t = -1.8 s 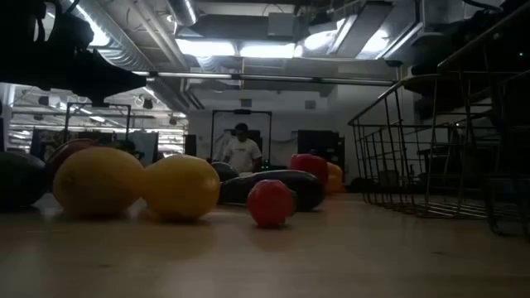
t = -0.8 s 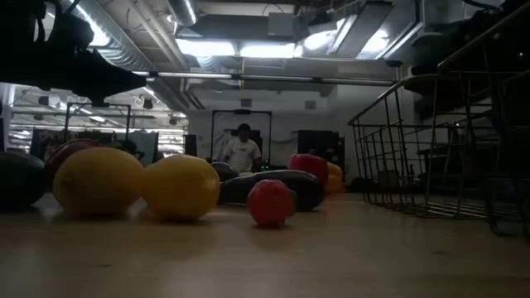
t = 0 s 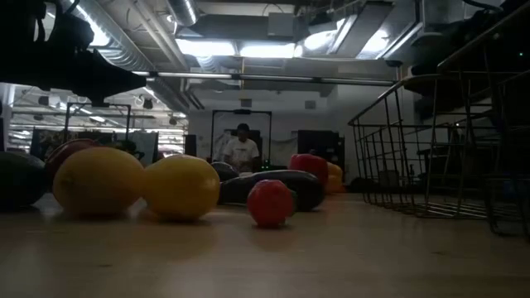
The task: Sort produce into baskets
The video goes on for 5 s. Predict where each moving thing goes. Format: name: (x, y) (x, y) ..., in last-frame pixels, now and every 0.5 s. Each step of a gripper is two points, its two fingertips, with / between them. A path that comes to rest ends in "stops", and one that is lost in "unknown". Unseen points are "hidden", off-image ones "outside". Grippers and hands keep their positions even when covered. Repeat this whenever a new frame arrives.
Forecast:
robot's left gripper: (148, 84)/(147, 83) (149, 92)/(149, 80) (151, 77)/(150, 47) (157, 75)/(162, 52) (132, 100)/(156, 81) (111, 113)/(135, 96) (98, 136)/(127, 124) (92, 155)/(120, 144) (86, 172)/(115, 162) (92, 175)/(119, 166) (93, 179)/(119, 172)

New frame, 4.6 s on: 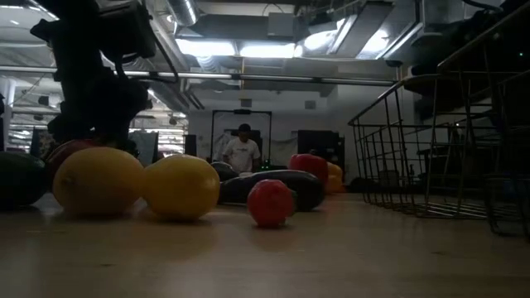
orange round fruit: hidden hidden hidden (149, 148) (193, 103) (253, 43) hidden hidden hidden hidden hidden
robot's left gripper: (92, 177)/(118, 170) (93, 179)/(120, 172) (102, 178)/(126, 170) (124, 163)/(149, 149) (184, 123)/(208, 89) (240, 61)/(253, 4) (315, 13)/outside outside outside outside outside

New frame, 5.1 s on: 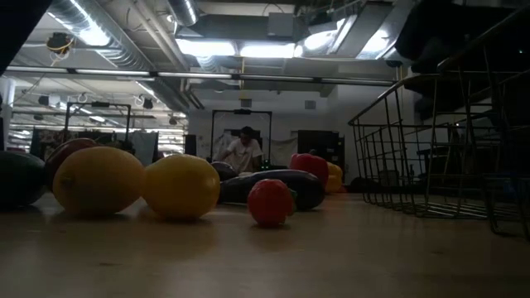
robot's right gripper: (413, 71)/(406, 88) (465, 9)/(437, 41) outside/(459, 14) outside outside outside/(477, 8) stops

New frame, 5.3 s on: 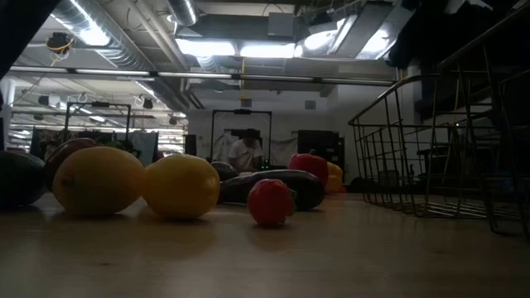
long dark eggplant: (272, 190) (272, 190) (272, 190) (272, 190) (272, 190) (272, 190) (273, 185) (308, 120) (364, 17) (423, 53) (421, 87)
robot's left gripper: outside (489, 13)/outside (351, 62)/(375, 11) (293, 111)/(296, 101) (275, 170)/(276, 174) (274, 197)/(274, 206) (274, 197)/(275, 202) (290, 123)/(295, 117) (380, 13)/outside (427, 44)/(450, 18) (434, 80)/(458, 61)
robot's right gripper: outside/(477, 8) outside/(477, 8) outside/(477, 8) outside/(477, 7) outside/(459, 20) (471, 1)/(454, 23) (471, 0)/(454, 23) (471, 0)/(454, 23) outside/(453, 19) outside outside

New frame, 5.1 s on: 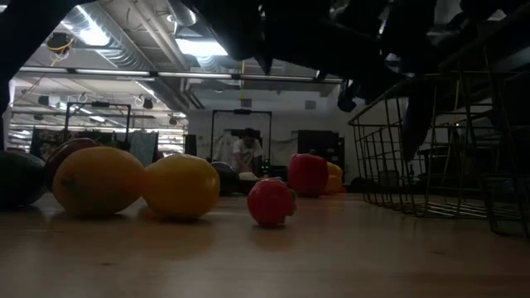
long dark eggplant: (421, 94) (424, 113) (424, 113) (425, 113) (426, 113) (439, 147) (453, 182) (455, 186) (458, 190) stops
robot's left gripper: (434, 88)/(459, 70) (431, 110)/(456, 97) (430, 112)/(455, 98) (430, 111)/(455, 98) (434, 105)/(458, 91) (431, 105)/(456, 89) (429, 107)/(467, 81) (424, 21)/outside outside (259, 29)/(268, 4) (232, 46)/(239, 25)

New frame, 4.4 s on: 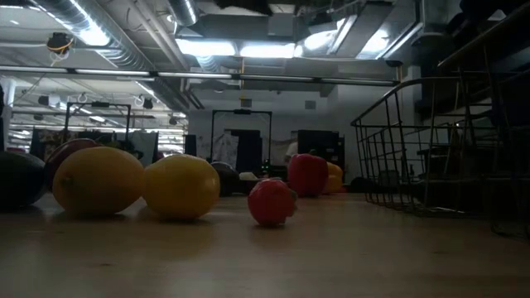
robot's left gripper: (273, 17)/outside (232, 47)/(239, 27) (229, 42)/(236, 19) (214, 41)/(219, 17) (192, 41)/(193, 23) (204, 28)/(208, 1) (185, 14)/outside outside outside outside outside
robot's right gripper: outside outside outside/(412, 25) (375, 41)/(371, 72) (345, 36)/(345, 64) (316, 57)/(317, 74) (299, 21)/(290, 55) (256, 3)/(258, 52) (195, 73)/(217, 112) (194, 109)/(218, 140) (169, 108)/(198, 140)

